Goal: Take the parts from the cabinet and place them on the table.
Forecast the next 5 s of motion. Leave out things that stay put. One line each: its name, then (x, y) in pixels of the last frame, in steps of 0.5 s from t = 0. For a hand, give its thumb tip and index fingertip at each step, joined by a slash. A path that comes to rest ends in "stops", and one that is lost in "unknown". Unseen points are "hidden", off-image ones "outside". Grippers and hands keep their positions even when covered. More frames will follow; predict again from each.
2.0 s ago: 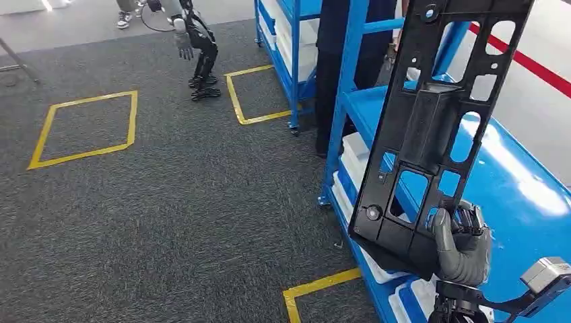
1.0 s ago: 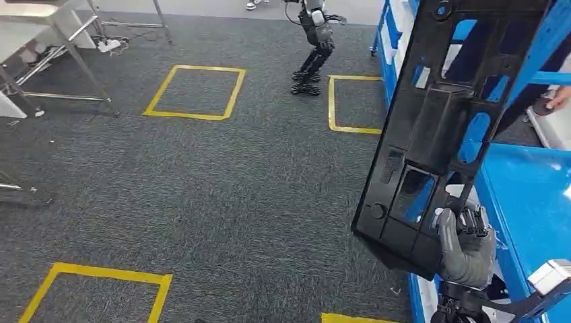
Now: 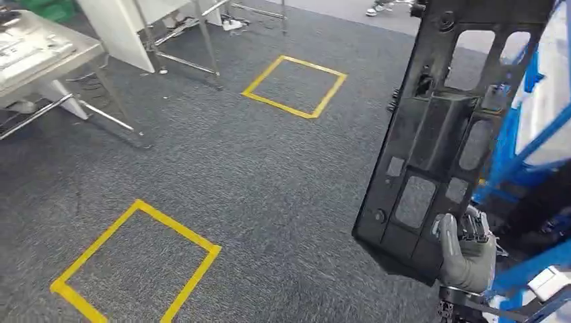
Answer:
black plastic panel with cutouts: (448, 128) (449, 132) (434, 137) (418, 133) (403, 121) (399, 122) (396, 119) (392, 128) stops
right robot hand: (447, 216)/(466, 210) (447, 218)/(465, 212) (439, 219)/(457, 212) (427, 214)/(446, 206) (416, 203)/(436, 194) (413, 203)/(432, 194) (411, 204)/(430, 193) (409, 210)/(428, 200) stops

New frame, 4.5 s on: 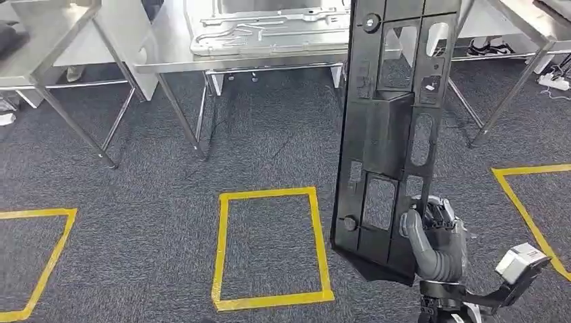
black plastic panel with cutouts: (393, 129) (391, 131) (390, 133) (393, 132) (393, 126) (380, 122) (366, 123) (361, 132) (365, 126) (367, 124) (370, 123)
right robot hand: (410, 211)/(429, 201) (410, 212)/(428, 202) (409, 213)/(428, 204) (410, 212)/(428, 203) (410, 209)/(428, 198) (399, 201)/(418, 191) (385, 196)/(401, 186) (383, 203)/(400, 193) (389, 195)/(406, 185) (394, 194)/(411, 183) (397, 194)/(414, 183)

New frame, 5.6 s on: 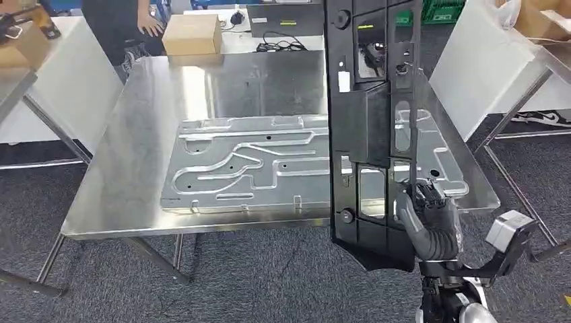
black plastic panel with cutouts: (372, 122) (369, 121) (369, 122) (363, 127) (351, 135) (343, 142) (348, 146) (350, 166) (339, 178) (345, 180) (343, 174)
right robot hand: (401, 195)/(418, 183) (402, 194)/(418, 183) (402, 195)/(418, 183) (396, 194)/(412, 183) (385, 196)/(400, 185) (376, 198)/(389, 186) (380, 198)/(390, 189) (383, 209)/(389, 199) (403, 204)/(388, 192) (407, 207)/(384, 191) (386, 199)/(364, 176)

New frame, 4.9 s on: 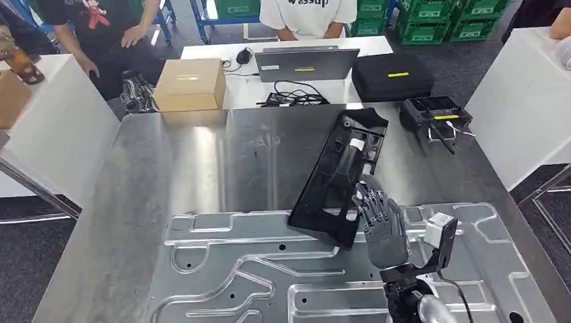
black plastic panel with cutouts: (340, 178) (354, 161) (345, 147) (344, 128) (334, 105) (335, 89) (323, 72) (295, 63) (252, 62) (219, 65) (168, 75)
right robot hand: (389, 198)/(368, 175) (375, 203)/(351, 178) (367, 206)/(342, 180) (360, 213)/(336, 187) (356, 223)/(332, 199) (350, 227)/(323, 204) (347, 231)/(320, 207) (344, 235)/(317, 211) (344, 237)/(314, 212) (342, 239)/(312, 213) (342, 245)/(311, 220)

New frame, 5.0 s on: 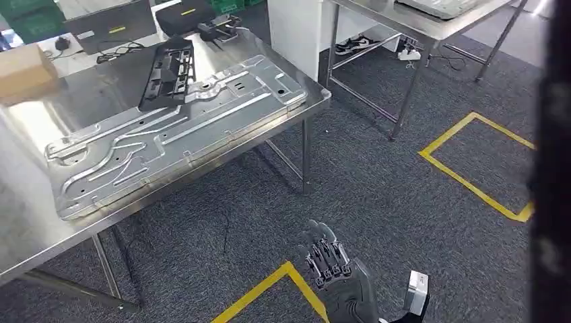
black plastic panel with cutouts: (168, 75) (113, 94) (57, 113) (13, 128) hidden hidden hidden hidden hidden hidden hidden
right robot hand: (342, 245)/(311, 220) (348, 253)/(317, 225) (354, 261)/(323, 230) (364, 268)/(333, 236) (388, 271)/(362, 246) outside outside outside outside outside outside

